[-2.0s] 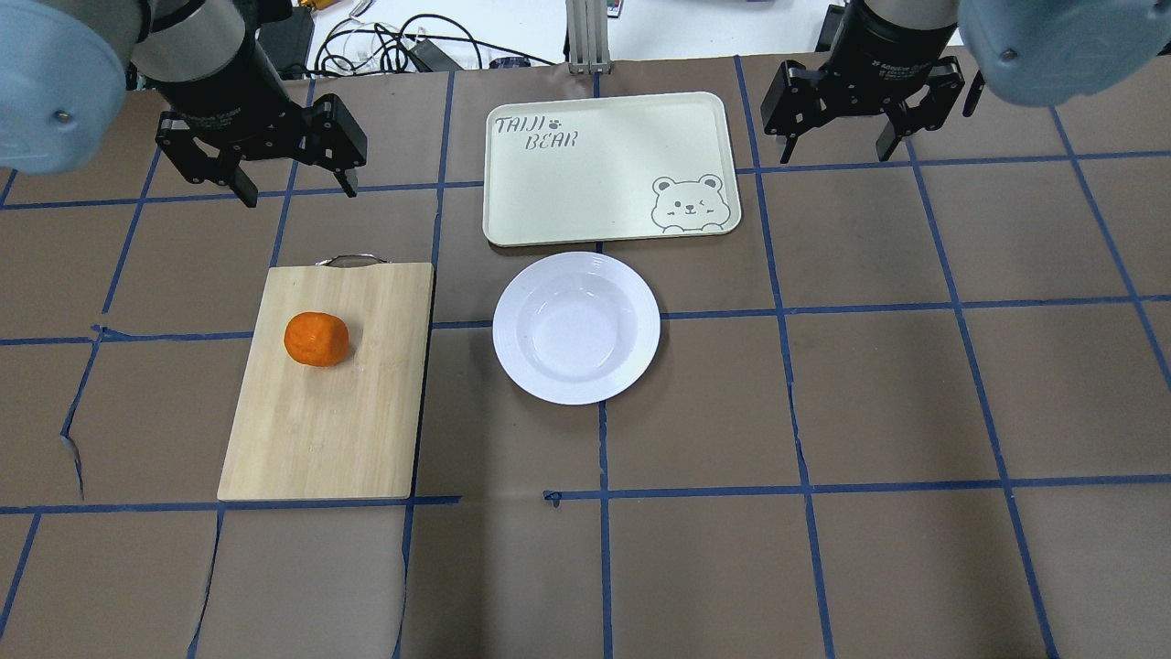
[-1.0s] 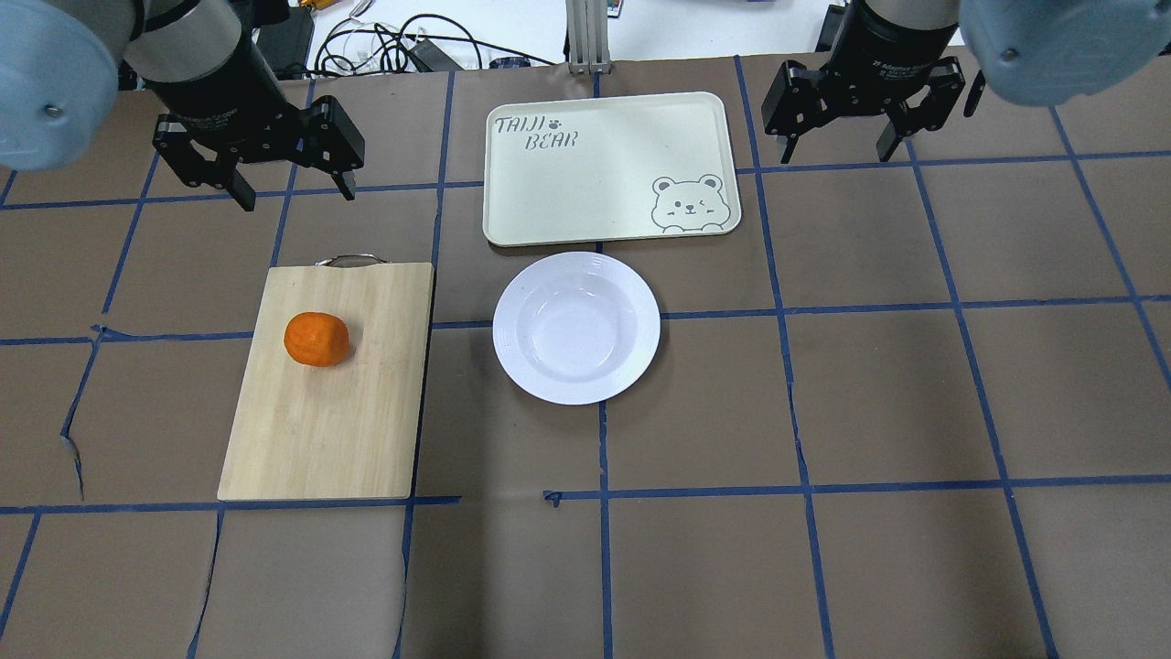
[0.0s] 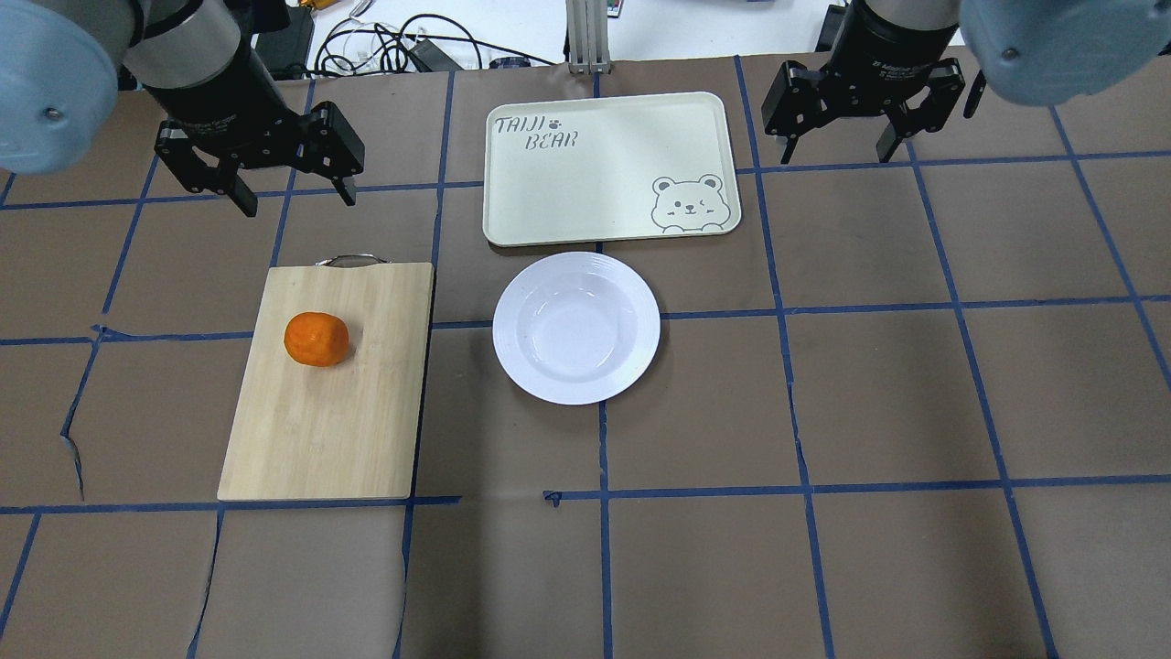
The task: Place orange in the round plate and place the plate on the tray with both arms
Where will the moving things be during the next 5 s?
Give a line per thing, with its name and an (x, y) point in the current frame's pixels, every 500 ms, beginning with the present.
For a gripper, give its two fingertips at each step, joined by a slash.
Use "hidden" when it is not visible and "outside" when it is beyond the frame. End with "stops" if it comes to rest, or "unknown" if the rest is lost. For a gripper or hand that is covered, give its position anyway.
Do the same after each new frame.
orange: (317, 339) (317, 339) (317, 339) (317, 339) (317, 339) (316, 339) (315, 339) (318, 329) (342, 262) (448, 235) (551, 264)
robot's left gripper: (258, 209)/(348, 198) (258, 216)/(348, 206) (241, 230)/(327, 224) (210, 270)/(284, 274) (245, 319)/(311, 322) (270, 331)/(332, 334) (284, 338)/(338, 340) (291, 335)/(335, 337) (319, 266)/(366, 263) (424, 235)/(473, 228) (523, 265)/(571, 257)

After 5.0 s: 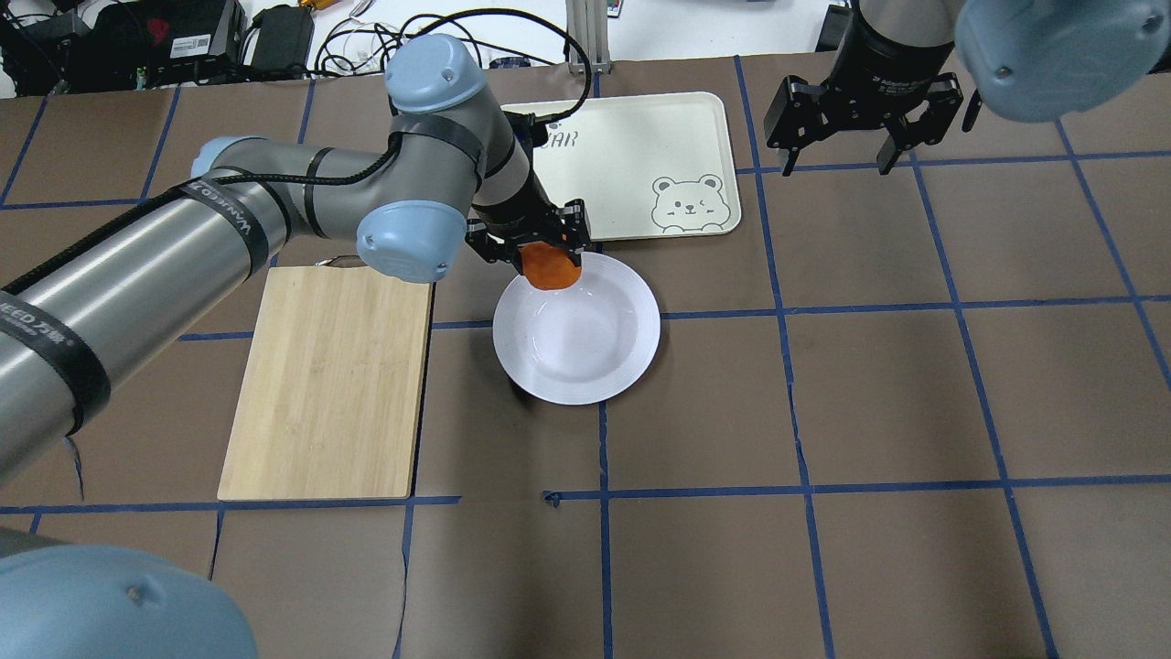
orange: (551, 264) (573, 302) (573, 303) (570, 297) (569, 297) (569, 297) (569, 297) (569, 297) (569, 297) (568, 296) (558, 293)
robot's left gripper: (523, 265)/(571, 257) (537, 298)/(592, 288) (509, 262)/(576, 246) (379, 206)/(455, 190) (256, 204)/(341, 175) (259, 217)/(348, 192) (261, 212)/(352, 191) (243, 203)/(337, 193) stops
robot's right gripper: (788, 168)/(876, 168) (788, 168)/(876, 168) (784, 162)/(870, 162) (719, 200)/(790, 210) (650, 254)/(709, 272) (624, 289)/(681, 308) (612, 305)/(667, 322) (613, 312)/(663, 330) (610, 319)/(649, 333) (604, 328)/(638, 340) (611, 328)/(625, 333)

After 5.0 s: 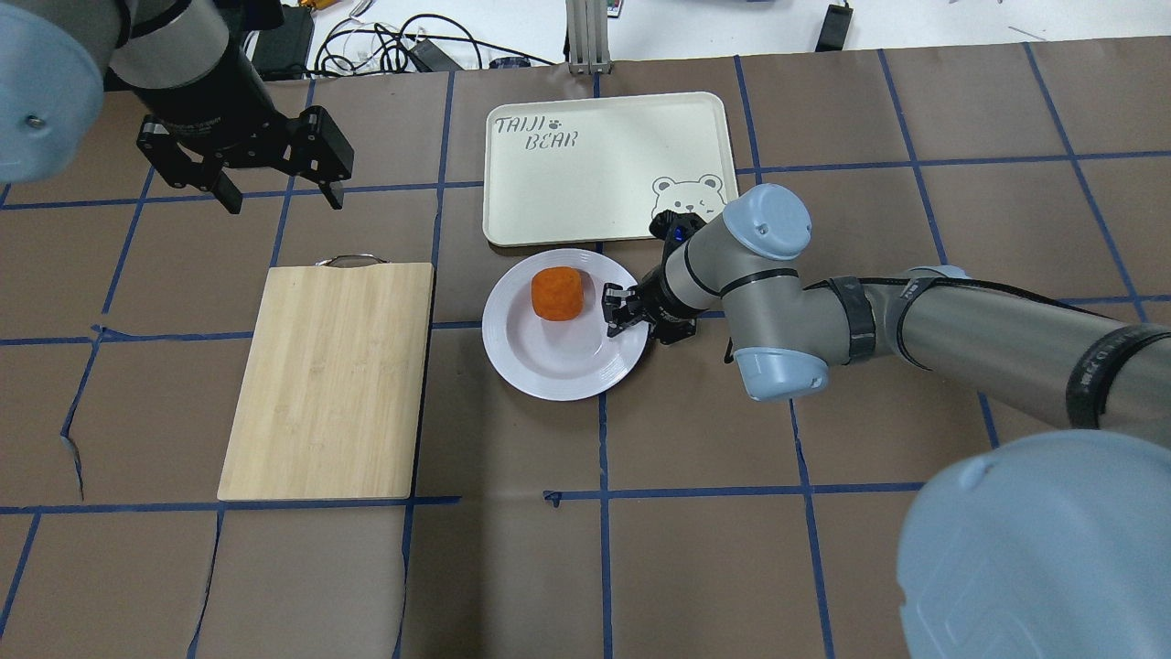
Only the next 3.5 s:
orange: (558, 293) (563, 283) (574, 243) (595, 161) (596, 146) (598, 132) stops
white round plate: (565, 324) (570, 314) (579, 273) (597, 188) (598, 173) (600, 158) stops
robot's right gripper: (611, 328)/(625, 333) (617, 315)/(622, 317) (633, 272)/(637, 274) (644, 189)/(647, 192) (643, 158)/(647, 160) (646, 160)/(659, 168) (666, 123)/(717, 145) (724, 98)/(794, 109)

